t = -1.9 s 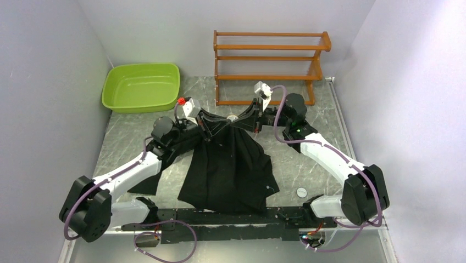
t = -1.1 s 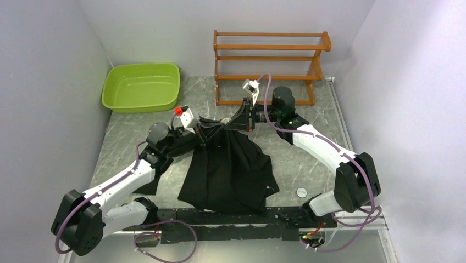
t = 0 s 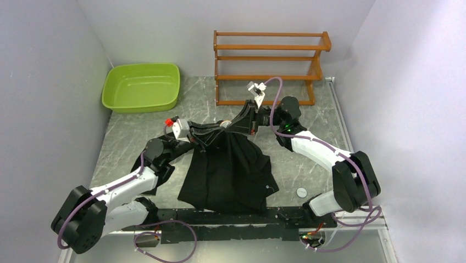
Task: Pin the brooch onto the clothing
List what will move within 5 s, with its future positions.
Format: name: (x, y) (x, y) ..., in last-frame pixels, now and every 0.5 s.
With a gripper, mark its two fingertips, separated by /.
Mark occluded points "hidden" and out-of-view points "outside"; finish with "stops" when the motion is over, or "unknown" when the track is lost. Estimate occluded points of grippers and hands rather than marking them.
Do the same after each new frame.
robot's right gripper: (225, 128)/(225, 127) (231, 124)/(231, 118) (231, 129)/(233, 115) (231, 135)/(231, 123) (229, 136)/(228, 130) (228, 133)/(228, 131) (230, 135)/(229, 131) (230, 134)/(230, 133) (229, 132)/(229, 131) (230, 130)/(230, 129) (230, 128)/(230, 127)

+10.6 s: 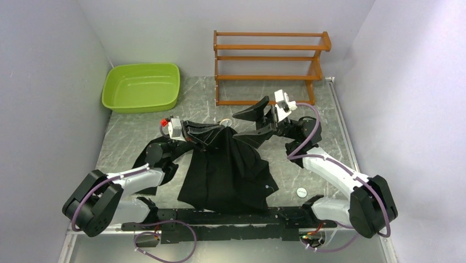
black button-up shirt: (221, 171) (220, 171) (220, 171) (220, 170) (219, 169) (216, 164) (213, 151) (212, 154) stops
orange round brooch: (226, 123) (231, 138) (235, 154) (234, 170) (237, 168) (248, 159) (257, 132) (259, 138) stops
robot's left gripper: (223, 125)/(223, 125) (228, 124)/(228, 124) (234, 147)/(235, 163) (221, 132)/(229, 155) (201, 122)/(218, 137) (182, 126)/(202, 130) (191, 138)/(208, 138) (189, 138)/(204, 134) (172, 143)/(172, 143) (166, 137)/(182, 131) (181, 131)/(186, 131)
robot's right gripper: (233, 135)/(233, 116) (239, 120)/(250, 106) (254, 122)/(267, 124) (242, 144)/(253, 144) (240, 138)/(241, 138) (237, 108)/(237, 108) (224, 70)/(240, 65) (254, 114)/(271, 113) (261, 137)/(275, 140) (250, 126)/(262, 129) (244, 124)/(250, 125)

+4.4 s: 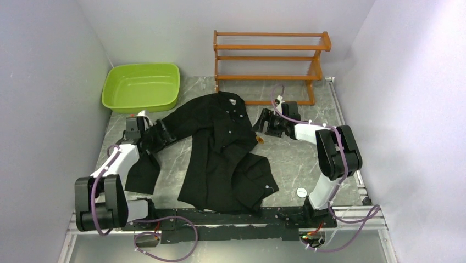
black button-up shirt: (210, 155) (210, 153) (208, 155) (205, 163) (205, 163) (205, 163) (211, 159) (216, 155) (217, 155) (217, 155) (211, 160)
orange round brooch: (260, 139) (260, 139) hidden (242, 129) hidden hidden hidden hidden hidden hidden (248, 126)
robot's left gripper: (162, 146)/(175, 138) (177, 129)/(193, 127) (171, 137)/(171, 137) (144, 141)/(144, 140) (145, 144)/(156, 138) (153, 142)/(153, 142) (156, 148)/(156, 148) (170, 139)/(186, 133) (195, 185)/(214, 183) (205, 189)/(205, 189) (177, 181)/(177, 181)
robot's right gripper: (252, 129)/(264, 133) (245, 123)/(254, 125) (235, 123)/(235, 123) (237, 123)/(247, 121) (233, 167)/(241, 164) (225, 161)/(225, 161) (265, 130)/(265, 130) (267, 134)/(269, 135) (264, 134)/(270, 136) (264, 132)/(272, 135) (263, 131)/(273, 133)

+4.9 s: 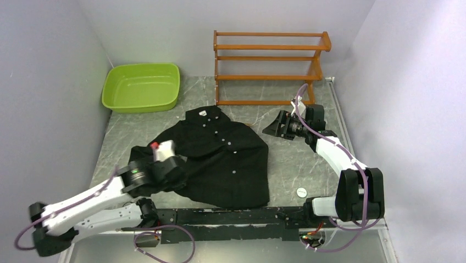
black button-up shirt: (212, 160) (206, 163) (210, 163) (218, 159) (222, 157) (222, 157) (222, 156) (222, 156) stops
orange round brooch: (248, 126) (248, 128) (248, 126) (252, 123) (271, 129) hidden hidden hidden hidden (257, 126) (252, 127)
robot's left gripper: (182, 182)/(182, 182) (144, 175)/(159, 169) (161, 166)/(184, 163) (191, 173)/(209, 172) (199, 154)/(218, 154) (200, 122)/(216, 123) (199, 114)/(199, 114) (189, 115)/(202, 115) (193, 136)/(207, 136) (187, 127)/(187, 127) (181, 122)/(181, 122)
robot's right gripper: (263, 131)/(273, 133) (258, 144)/(267, 147) (249, 154)/(250, 154) (286, 116)/(286, 116) (290, 110)/(303, 115) (257, 112)/(272, 112) (236, 121)/(250, 119) (219, 113)/(233, 110) (231, 138)/(247, 133) (211, 192)/(223, 176) (212, 193)/(212, 193)

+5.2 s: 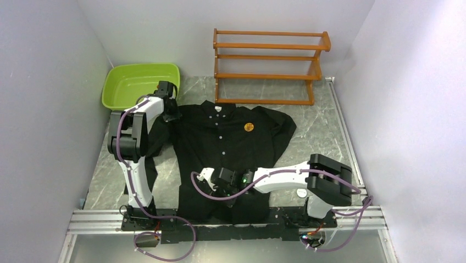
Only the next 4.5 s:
white round brooch: (301, 193) (301, 193) (301, 193) (301, 193) (301, 193) (301, 191) (295, 181) (285, 167) stops
robot's left gripper: (177, 122)/(177, 122) (171, 125)/(188, 122) (215, 129)/(232, 134) (237, 154)/(253, 161) (224, 149)/(242, 154) (215, 149)/(234, 154) stops
robot's right gripper: (221, 204)/(222, 204) (213, 193)/(225, 177) (269, 152)/(287, 156) (296, 161)/(311, 178) (301, 171)/(311, 190) (298, 178)/(304, 194) (290, 172)/(296, 182) (279, 158)/(288, 166) stops

